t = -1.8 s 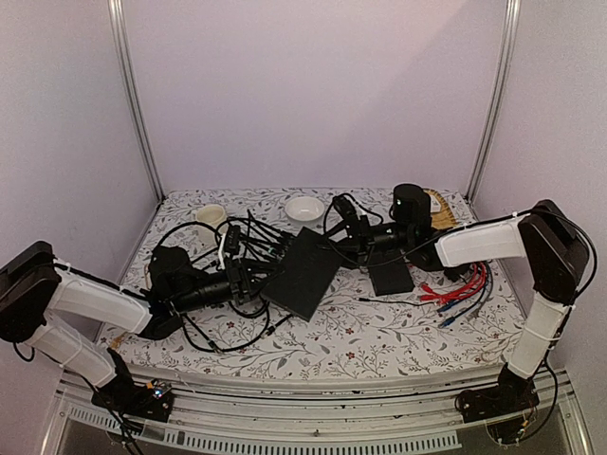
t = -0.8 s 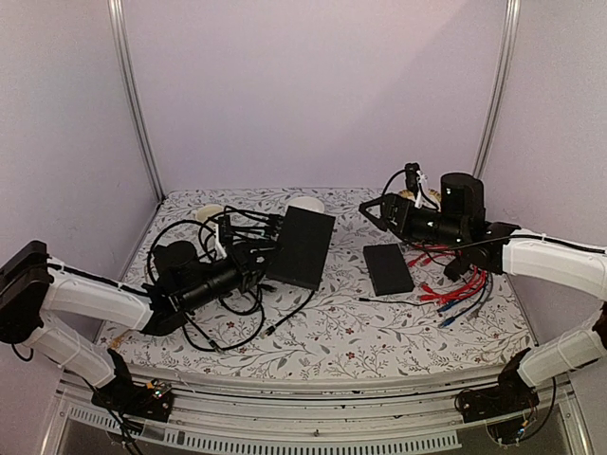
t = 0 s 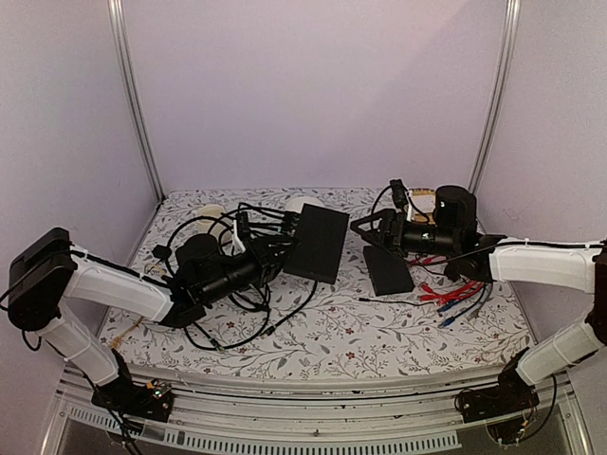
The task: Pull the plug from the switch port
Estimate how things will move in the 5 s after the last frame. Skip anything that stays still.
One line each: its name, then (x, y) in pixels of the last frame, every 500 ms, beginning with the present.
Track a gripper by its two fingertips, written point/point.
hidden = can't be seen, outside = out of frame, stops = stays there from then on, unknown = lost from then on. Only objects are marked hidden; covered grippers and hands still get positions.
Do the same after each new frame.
black network switch: (318, 244) (323, 250) (330, 253) (333, 253) (333, 267) (333, 265) (333, 266) stops
black ethernet cable: (240, 301) (244, 304) (247, 305) (250, 306) (251, 312) stops
black ethernet cable: (248, 259) (255, 264) (262, 266) (265, 267) (265, 275) stops
black ethernet cable: (249, 233) (257, 238) (264, 239) (267, 238) (268, 249) (268, 247) (268, 248) stops
robot's left gripper: (295, 246)/(297, 241) (301, 251)/(302, 246) (309, 254)/(310, 248) (312, 253)/(312, 249) (302, 259)/(301, 251) (302, 257)/(301, 249) (308, 256)/(308, 251) (309, 256)/(310, 252) (308, 254)/(309, 252) (307, 256)/(307, 254) (305, 259)/(305, 254)
robot's right gripper: (351, 227)/(362, 236) (340, 238)/(347, 250) (335, 246)/(339, 256) (336, 244)/(336, 250) (338, 256)/(338, 262) stops

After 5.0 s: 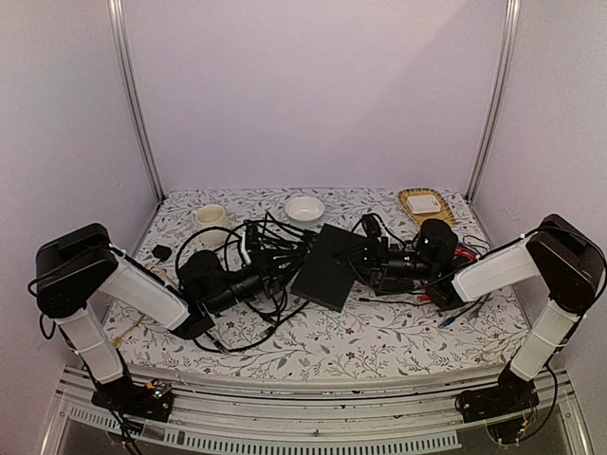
black network switch: (328, 267) (328, 267) (327, 268) (328, 267) (332, 263) (335, 262) (335, 261) (339, 259) (341, 258) stops
black ethernet cable: (249, 312) (249, 313) (249, 313) (248, 314) (244, 312) (233, 307) (211, 314) (204, 320) (201, 323) stops
black ethernet cable: (261, 275) (260, 275) (259, 275) (259, 275) (261, 272) (260, 270) (258, 268) (260, 266) stops
black ethernet cable: (264, 250) (263, 250) (262, 251) (263, 251) (267, 248) (268, 246) (269, 245) (270, 243) (271, 242) stops
robot's left gripper: (305, 258)/(305, 254) (304, 260)/(304, 256) (303, 260)/(303, 258) (297, 260)/(296, 258) (289, 259)/(289, 257) (244, 251)/(244, 249) (200, 271)/(201, 269) (196, 298)/(199, 291) (193, 311)/(201, 289) (189, 325)/(208, 292) (207, 296)/(234, 265)
robot's right gripper: (334, 256)/(334, 263) (333, 256)/(333, 262) (333, 257)/(333, 263) (333, 256)/(333, 263) (337, 253)/(336, 259) (340, 249)/(339, 256) (340, 250)/(341, 256) (343, 248)/(345, 253) (344, 248)/(346, 253) (344, 248)/(345, 253) (346, 244)/(348, 249)

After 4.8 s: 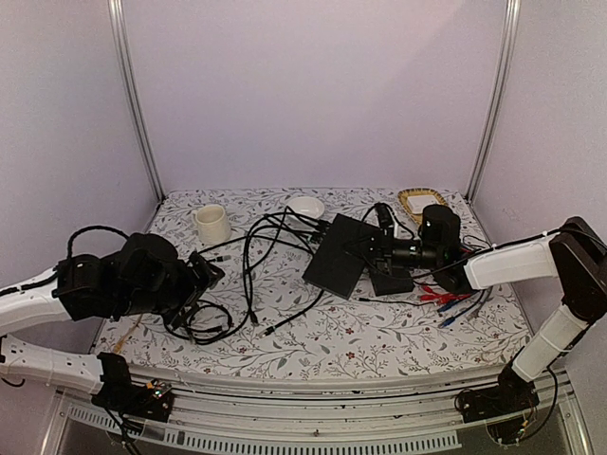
black network switch: (342, 256) (342, 249) (338, 246) (331, 249) (324, 251) (320, 253) stops
black ethernet cable: (199, 324) (206, 327) (209, 328) stops
black ethernet cable: (272, 241) (272, 234) (268, 232) (263, 234) (258, 235) (255, 237) stops
robot's left gripper: (198, 306)/(224, 274) (230, 286)/(254, 259) (255, 264)/(268, 247) (270, 256)/(278, 243) (279, 252)/(286, 242) (286, 247)/(291, 237) (289, 243)/(293, 235) (290, 243)/(293, 236) (292, 242)/(295, 236) stops
robot's right gripper: (345, 246)/(346, 251) (346, 237)/(347, 242) (341, 236)/(342, 242) (334, 240)/(334, 246) (327, 241)/(327, 248) (325, 243)/(325, 249) stops

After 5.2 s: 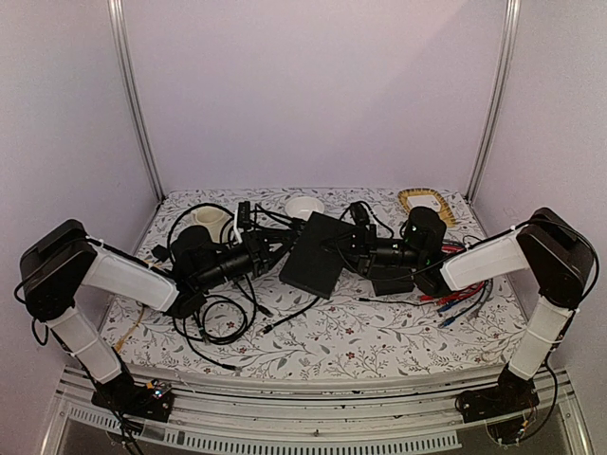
black ethernet cable: (212, 328) (212, 328) (212, 328) (212, 328) (212, 328) (207, 327) (202, 327) (193, 331) (195, 329) stops
black ethernet cable: (252, 261) (252, 261) (252, 263) (250, 265) (249, 267) (232, 268) (219, 275) (204, 281) (215, 276) (227, 272) (229, 271)
robot's left gripper: (294, 240)/(295, 236) (294, 242)/(295, 239) (292, 241)/(293, 238) (291, 241)/(292, 238) (289, 245)/(290, 242) (265, 237)/(266, 234) (240, 254)/(242, 251) (215, 286)/(220, 274) (210, 295)/(218, 275) (203, 270)/(208, 248) (228, 254)/(234, 234)

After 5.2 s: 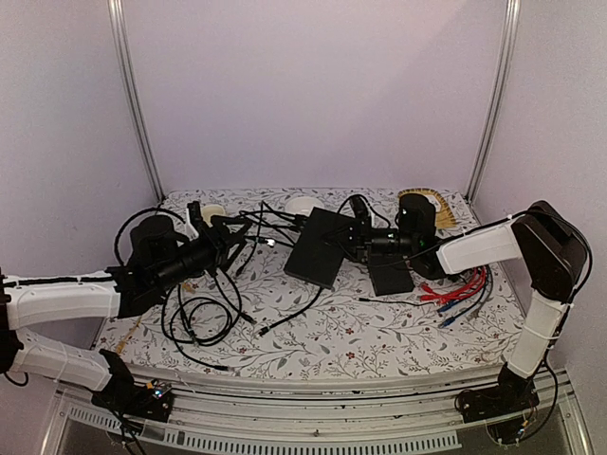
robot's left gripper: (245, 241)/(251, 222) (278, 238)/(283, 223) (291, 238)/(296, 227) (295, 240)/(300, 230) (301, 234)/(305, 225) (301, 233)/(304, 225) (300, 233)/(304, 226) stops

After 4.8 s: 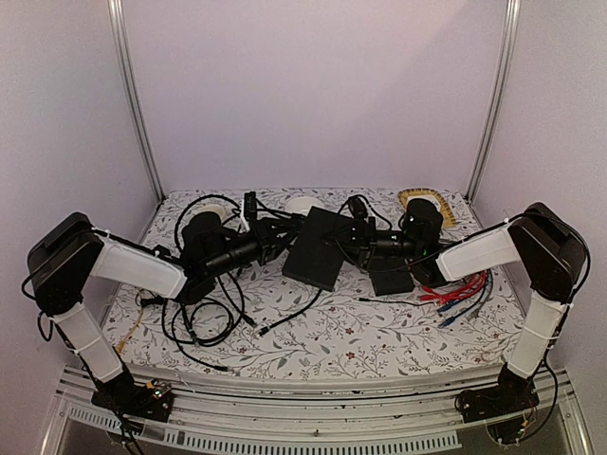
black ethernet cable: (197, 328) (197, 328) (197, 328) (197, 328) (197, 328) (197, 328) (197, 328) (197, 328) (197, 328) (196, 328) (182, 333)
black ethernet cable: (232, 270) (232, 271) (231, 272) (230, 272) (230, 272) (230, 273) (229, 274) (228, 275) (226, 274) (222, 276) (216, 282)
black ethernet cable: (244, 233) (242, 235) (240, 236) (240, 236) (240, 236) (239, 237) (237, 239) (234, 242) (229, 245) (219, 249) (200, 271)
robot's left gripper: (298, 230)/(300, 225) (297, 230)/(298, 227) (296, 231)/(296, 229) (295, 233)/(295, 229) (295, 233)/(296, 229) (294, 232)/(294, 230) (292, 235)/(292, 233) (290, 237)/(290, 235) (274, 238)/(275, 236) (249, 259)/(250, 257) (215, 293)/(216, 292)

